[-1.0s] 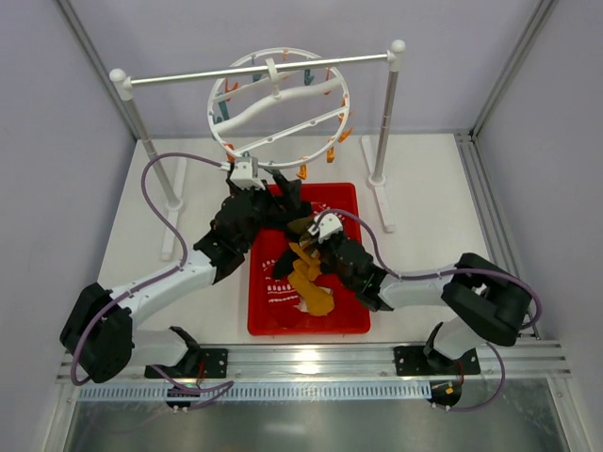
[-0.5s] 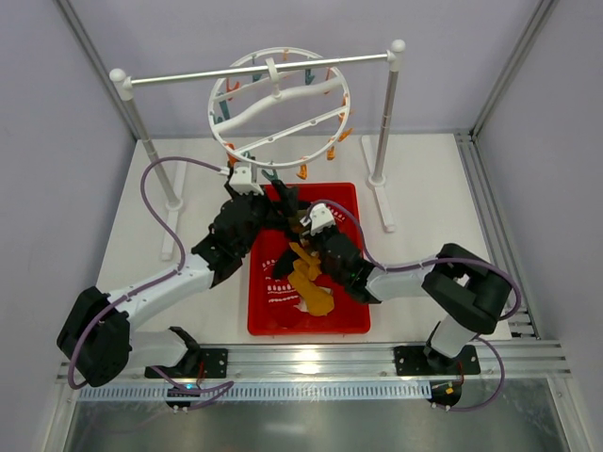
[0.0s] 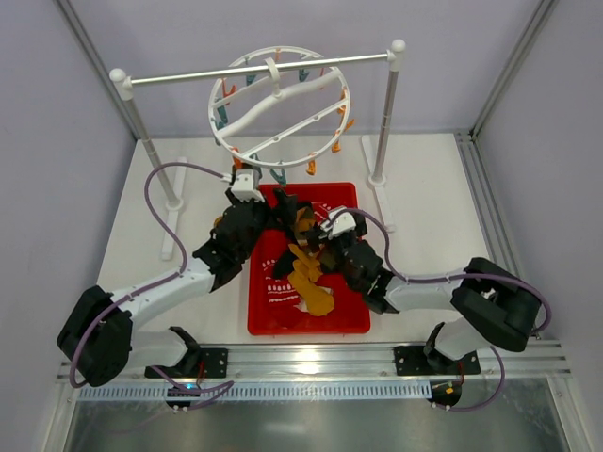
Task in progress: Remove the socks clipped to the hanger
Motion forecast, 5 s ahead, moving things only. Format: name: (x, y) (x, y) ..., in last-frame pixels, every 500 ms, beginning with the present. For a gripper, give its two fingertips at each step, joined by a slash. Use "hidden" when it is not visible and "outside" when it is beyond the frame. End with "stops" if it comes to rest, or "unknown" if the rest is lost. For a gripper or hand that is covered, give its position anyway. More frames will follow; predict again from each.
olive striped sock: (236, 198) (242, 199) (240, 195) (238, 192) (238, 190) (260, 195) (283, 200) (296, 205) stops
robot's left gripper: (264, 195)/(295, 196) (256, 236)/(287, 241) (221, 227)/(253, 222) (216, 198)/(245, 188) (234, 194)/(234, 194) (239, 185)/(239, 185) (287, 204)/(287, 204) (310, 212)/(310, 212) (311, 213)/(311, 213) (307, 218)/(307, 218) (281, 210)/(305, 219)
robot's right gripper: (311, 223)/(344, 209) (341, 230)/(376, 218) (350, 227)/(385, 217) (347, 228)/(381, 217) (344, 231)/(377, 219) (318, 235)/(347, 215) (296, 263)/(318, 232) (290, 261)/(312, 233) (284, 253)/(307, 225) (291, 230)/(294, 226) (303, 212)/(305, 211)

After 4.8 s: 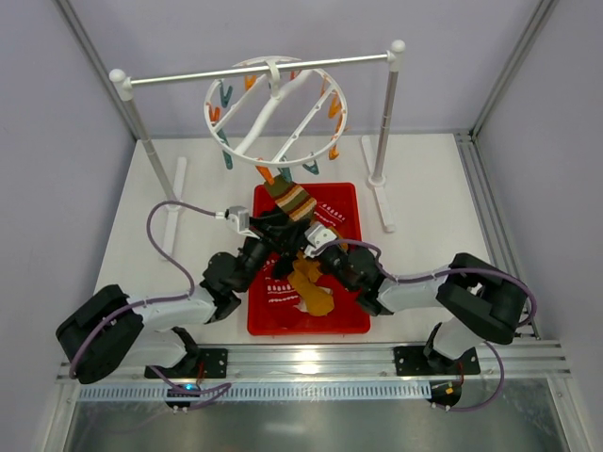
olive striped sock: (295, 205) (301, 207) (306, 208) (307, 209) (307, 217) (312, 223) (338, 209) (337, 214) stops
robot's left gripper: (292, 212)/(309, 219) (257, 203)/(285, 209) (256, 170)/(283, 177) (275, 175)/(300, 183) (285, 164)/(286, 164) (266, 168)/(295, 171) (247, 182)/(278, 184) (244, 183)/(275, 185) (242, 184)/(273, 187) (238, 185)/(270, 187) (226, 195)/(258, 195)
robot's right gripper: (296, 222)/(297, 220) (310, 214)/(312, 212) (310, 220)/(311, 218) (310, 220)/(311, 219) (308, 222)/(309, 221) (308, 223)/(310, 221) (342, 199)/(343, 197) (345, 201)/(347, 201) (326, 206)/(335, 202) (308, 222)/(339, 201) (337, 217)/(373, 200)

